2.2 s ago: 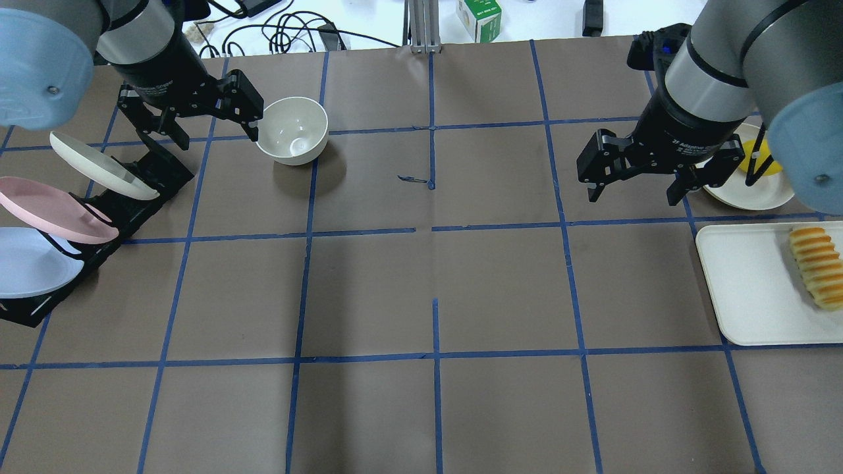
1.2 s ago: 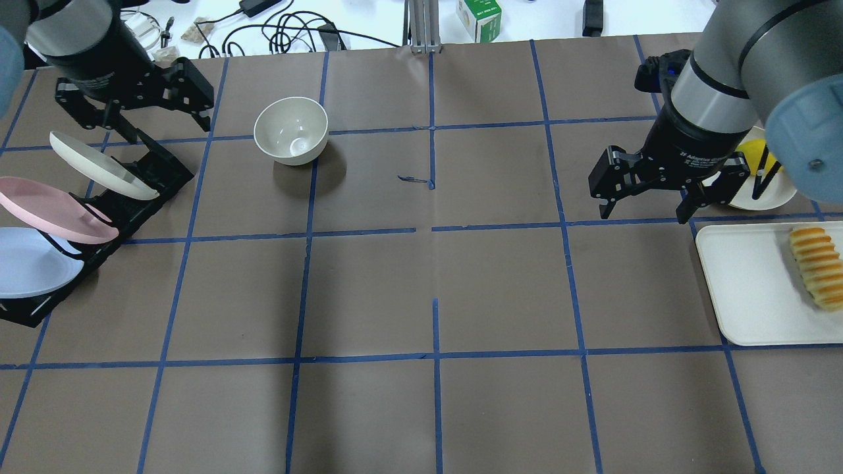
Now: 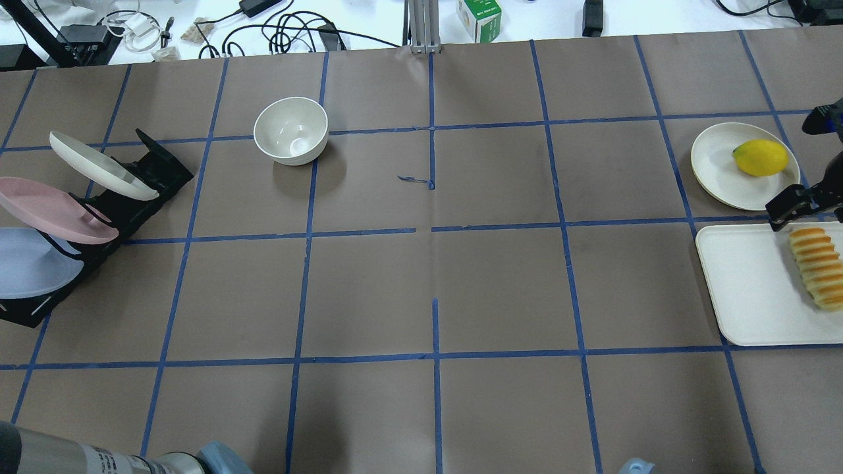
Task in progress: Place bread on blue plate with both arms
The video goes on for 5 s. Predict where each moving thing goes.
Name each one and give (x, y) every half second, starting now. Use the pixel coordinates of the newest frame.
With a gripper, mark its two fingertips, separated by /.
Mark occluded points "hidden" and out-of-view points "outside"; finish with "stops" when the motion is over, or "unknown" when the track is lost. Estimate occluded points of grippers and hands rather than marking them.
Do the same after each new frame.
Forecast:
striped bread loaf: (818, 266) (818, 266) (819, 266) (823, 265) (828, 253) (833, 241) (836, 230) (808, 212) (745, 201) (694, 197) (662, 195)
blue plate: (24, 262) (24, 262) (24, 262) (23, 262) (22, 260) (20, 259) (14, 258) (1, 270) (0, 282) (38, 258) (116, 218)
robot's left gripper: outside outside outside outside outside outside outside outside outside outside (62, 222)/(62, 222)
robot's right gripper: (774, 224)/(836, 217) (799, 241)/outside (809, 259)/outside (796, 270)/(842, 262) (811, 278)/(832, 274) (834, 260)/(834, 260) (828, 241)/(828, 241) (787, 225)/(787, 225) (722, 212)/(722, 212) (664, 208)/(664, 208) (641, 206)/(641, 206)

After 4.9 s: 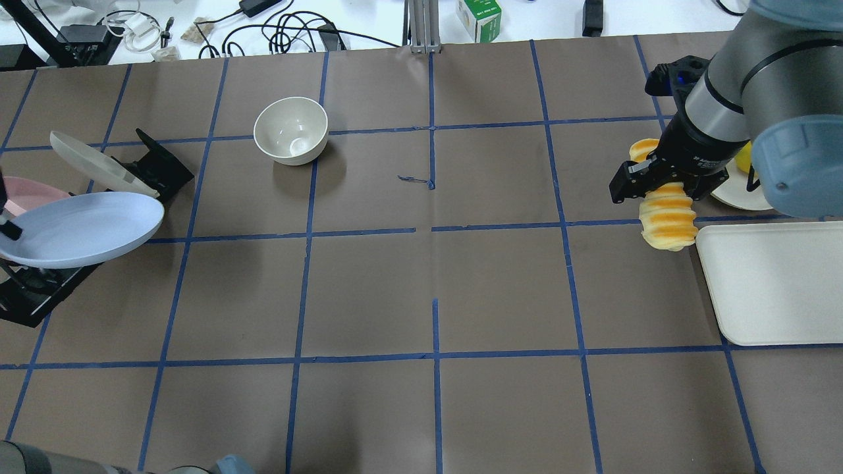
striped bread loaf: (664, 196) (657, 191) (655, 194) (653, 196) (637, 190) (571, 186) (503, 194) (442, 210) (416, 218) (415, 223) (415, 225)
blue plate: (78, 229) (205, 194) (329, 187) (394, 202) (415, 216) stops
robot's left gripper: (18, 241)/(18, 241) (148, 194)/(148, 194) (272, 187)/(272, 187) (350, 212)/(350, 212) (370, 224)/(370, 224) (339, 194)/(365, 184) (270, 146)/(321, 134) (220, 124)/(281, 115) (208, 126)/(271, 117) (204, 135)/(269, 126) (197, 139)/(262, 129)
robot's right gripper: (645, 207)/(645, 207) (638, 202)/(638, 202) (638, 205)/(638, 205) (637, 208)/(637, 208) (624, 201)/(624, 201) (562, 191)/(562, 191) (495, 203)/(495, 203) (442, 213)/(442, 213) (420, 218)/(420, 218) (409, 220)/(431, 223) (403, 221)/(435, 225)

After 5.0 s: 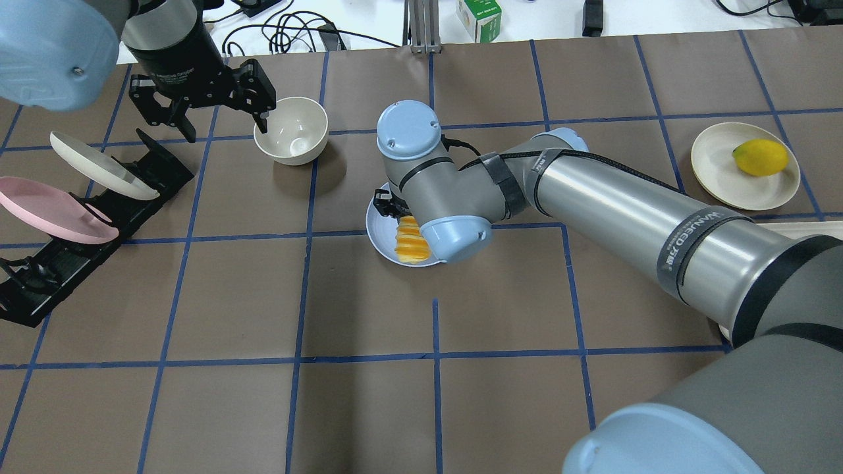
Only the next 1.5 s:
robot's right gripper: (403, 221)/(435, 225) (396, 218)/(441, 223) (419, 187)/(469, 191) (518, 165)/(578, 164)

